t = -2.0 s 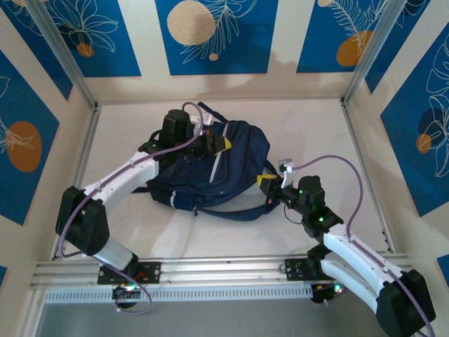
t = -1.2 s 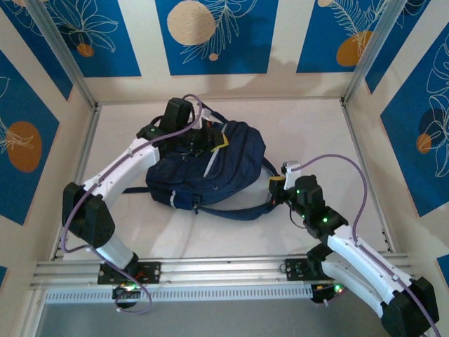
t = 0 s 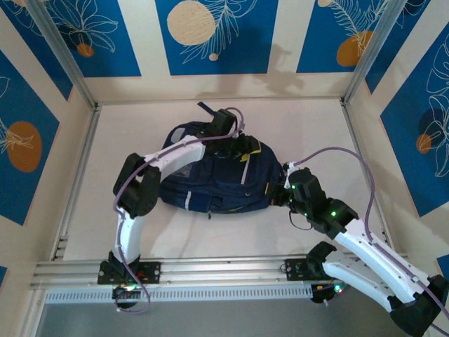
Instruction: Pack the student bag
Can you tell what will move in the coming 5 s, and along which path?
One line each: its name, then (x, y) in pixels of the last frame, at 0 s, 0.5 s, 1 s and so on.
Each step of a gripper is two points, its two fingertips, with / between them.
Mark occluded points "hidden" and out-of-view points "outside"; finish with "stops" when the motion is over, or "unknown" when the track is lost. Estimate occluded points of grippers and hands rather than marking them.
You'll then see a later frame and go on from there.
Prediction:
robot's left gripper: (253, 156)/(260, 151) (217, 154)/(231, 152) (215, 171)/(226, 170) (214, 172)/(223, 171) (220, 168)/(220, 168) (221, 164)/(221, 164) (220, 158)/(220, 158) (220, 158)/(220, 158) (213, 155)/(222, 149) (179, 188)/(190, 177) (185, 203)/(193, 193)
robot's right gripper: (268, 186)/(269, 186) (265, 190)/(266, 191) (264, 195)/(265, 196) (256, 201)/(258, 201) (240, 207)/(243, 206) (217, 228)/(224, 221) (210, 222)/(220, 215) (215, 210)/(219, 207) (223, 211)/(224, 210) stops

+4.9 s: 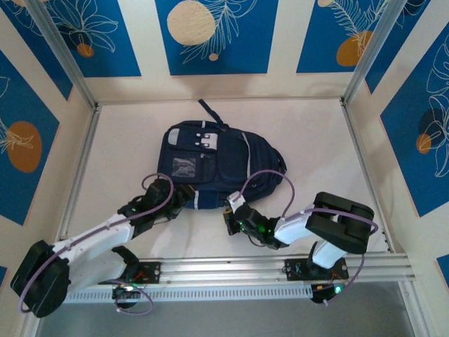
navy blue backpack: (218, 165) (219, 164) (220, 162) (220, 162) (220, 161) (218, 161) (212, 157) (210, 157) (210, 157) (208, 158) (202, 163)
robot's left gripper: (183, 203)/(192, 192) (189, 197)/(190, 195) (174, 193)/(179, 188) (194, 207)/(205, 199) (209, 204)/(219, 197) (201, 201)/(210, 196) (179, 194)/(189, 187) (193, 203)/(204, 195) (203, 204)/(211, 197) (202, 198)/(203, 197) (189, 201)/(189, 201)
robot's right gripper: (226, 212)/(226, 212) (230, 211)/(230, 211) (239, 212)/(239, 212) (227, 215)/(227, 214) (226, 214)/(227, 214) (231, 213)/(232, 212) (228, 213)/(228, 213) (226, 215)/(227, 215) (226, 213)/(226, 213) (227, 212)/(227, 212) (229, 216)/(229, 216)

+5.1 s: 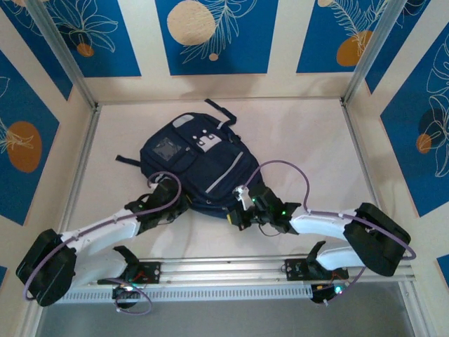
navy blue backpack: (201, 164) (192, 164) (192, 160) (192, 160) (192, 160) (191, 160) (190, 159) (189, 160) (186, 162) (188, 159) (189, 158)
robot's left gripper: (186, 202)/(186, 201) (164, 202)/(172, 197) (171, 205)/(185, 198) (181, 220)/(192, 212) (181, 216)/(190, 210) (183, 213)/(187, 210) (178, 211)/(183, 208) (160, 212)/(170, 205) (163, 215)/(173, 205) (174, 210)/(179, 205) (176, 208)/(181, 204)
robot's right gripper: (230, 215)/(230, 215) (227, 219)/(227, 219) (204, 219)/(204, 218) (203, 218)/(204, 218) (203, 219)/(203, 218) (208, 216)/(208, 216) (222, 213)/(223, 212) (209, 220)/(210, 220) (193, 229)/(193, 228) (206, 220)/(206, 220) (216, 210)/(216, 210)

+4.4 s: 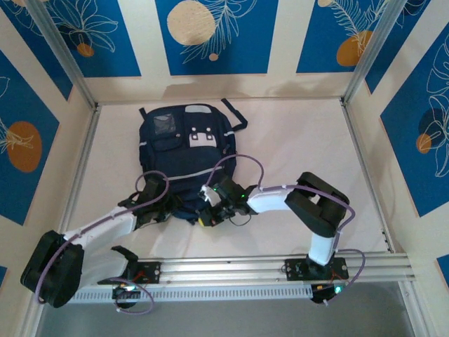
navy blue backpack: (187, 159) (188, 158) (189, 157) (192, 159) (199, 164) (197, 162) stops
robot's left gripper: (173, 210)/(178, 205) (176, 208)/(181, 204) (179, 206)/(184, 202) (176, 207)/(181, 205) (166, 212)/(177, 208) (156, 200)/(169, 192) (163, 219)/(172, 212) (169, 214)/(174, 210) stops
robot's right gripper: (202, 222)/(202, 222) (215, 211)/(216, 211) (218, 213)/(219, 213) (211, 223)/(212, 223) (202, 234)/(202, 234) (186, 228)/(187, 228) (186, 227)/(186, 227) (196, 223)/(196, 223) (204, 217)/(204, 217) (202, 219)/(203, 218) (197, 219)/(201, 218)

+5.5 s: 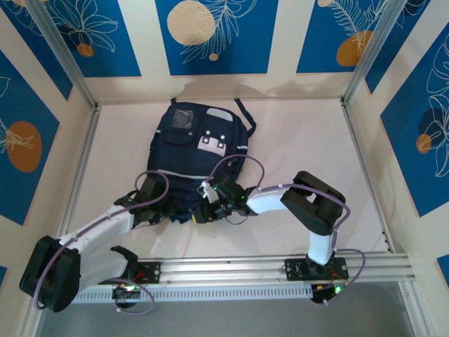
robot's left gripper: (167, 212)/(173, 208) (167, 213)/(173, 209) (167, 212)/(173, 208) (167, 212)/(173, 208) (166, 213)/(172, 209) (166, 213)/(172, 209) (166, 213)/(172, 210) (166, 213)/(172, 210) (166, 214)/(172, 210) (168, 213)/(173, 210) (177, 214)/(182, 213)
robot's right gripper: (194, 219)/(199, 217) (193, 217)/(197, 217) (195, 216)/(195, 216) (204, 212)/(204, 212) (215, 209)/(215, 209) (222, 205)/(222, 205) (231, 200)/(231, 200) (238, 192)/(238, 192) (243, 187)/(243, 187) (245, 182)/(246, 182) (244, 179)/(254, 180)

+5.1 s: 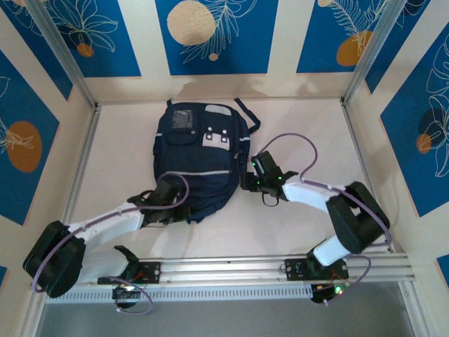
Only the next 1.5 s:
navy blue backpack: (201, 158) (204, 160) (207, 162) (210, 164)
robot's left gripper: (182, 215)/(186, 214) (207, 220)/(211, 221) (178, 182)/(204, 191) (138, 169)/(163, 174)
robot's right gripper: (245, 180)/(255, 181) (257, 178)/(267, 178) (260, 167)/(283, 166) (284, 158)/(309, 158)

